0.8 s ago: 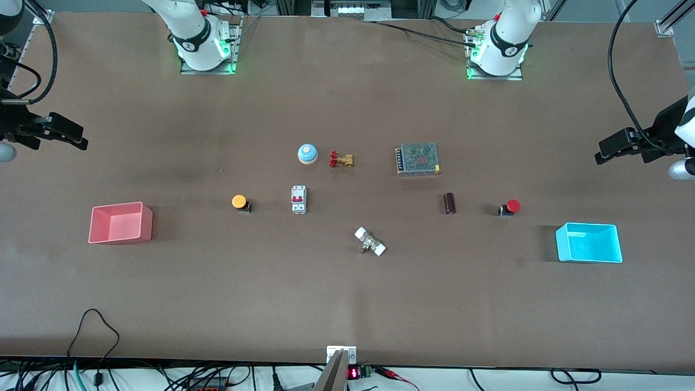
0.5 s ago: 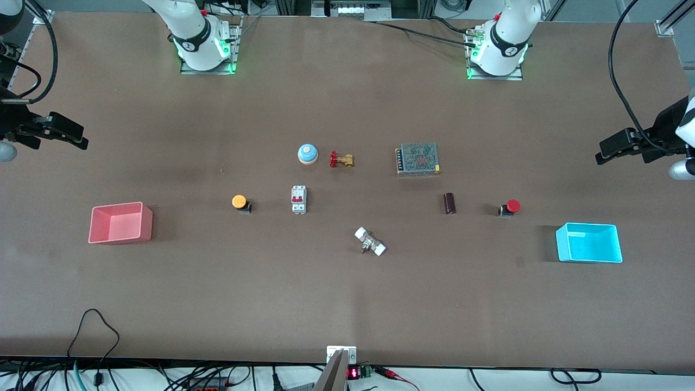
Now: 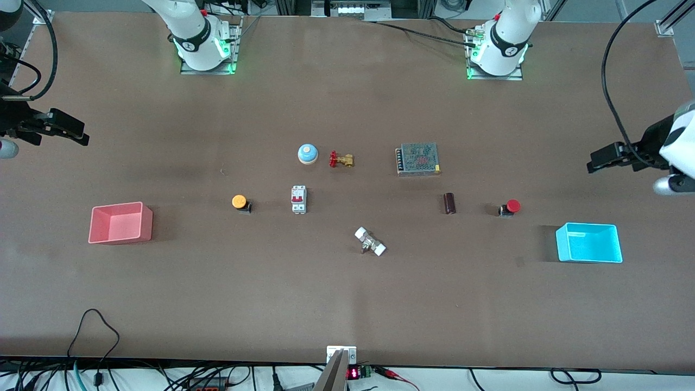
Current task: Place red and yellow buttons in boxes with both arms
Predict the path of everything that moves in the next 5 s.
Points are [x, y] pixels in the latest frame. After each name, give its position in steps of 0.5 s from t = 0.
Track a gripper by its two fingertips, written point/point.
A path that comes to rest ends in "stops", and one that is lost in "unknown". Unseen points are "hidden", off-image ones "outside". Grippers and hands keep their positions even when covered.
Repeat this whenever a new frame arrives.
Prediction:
yellow push button: [241, 203] [241, 203] [241, 203] [241, 203] [241, 203] [241, 203] [241, 203] [241, 203] [241, 203] [204, 207] [160, 212]
red push button: [509, 207] [509, 207] [509, 207] [509, 207] [509, 207] [509, 207] [511, 207] [535, 205] [559, 203] [574, 213] [588, 225]
robot's left gripper: [590, 168]/[631, 167] [544, 202]/[579, 202] [512, 217]/[543, 218] [502, 206]/[531, 207] [495, 208]/[523, 209] [494, 208]/[519, 208] [496, 207]/[517, 208] [499, 207]/[511, 207] [541, 202]/[555, 201] [585, 210]/[600, 209] [591, 228]/[606, 227]
robot's right gripper: [43, 143]/[85, 142] [52, 143]/[93, 142] [125, 171]/[162, 165] [155, 191]/[190, 189] [200, 197]/[232, 197] [219, 203]/[249, 204] [226, 204]/[255, 206] [232, 205]/[255, 207] [240, 206]/[251, 207] [191, 209]/[203, 208] [98, 202]/[111, 200]

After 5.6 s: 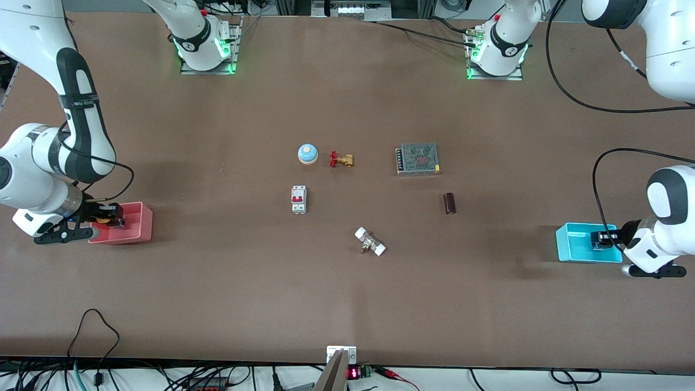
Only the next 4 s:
red push button: [604, 239] [594, 242] [590, 242] stops
robot's left gripper: [592, 239]/[606, 238] [583, 242]/[597, 242] [579, 241]/[591, 241] [575, 240]/[588, 240] [574, 243]/[596, 243] [600, 244]/[632, 245] [606, 212]/[647, 214] [591, 173]/[634, 175] [594, 164]/[636, 164]
robot's right gripper: [109, 224]/[121, 222] [116, 228]/[128, 226] [119, 229]/[130, 227] [120, 229]/[132, 227] [110, 229]/[139, 225] [90, 227]/[123, 222] [26, 211]/[69, 203] [32, 173]/[77, 163] [39, 164]/[84, 155]

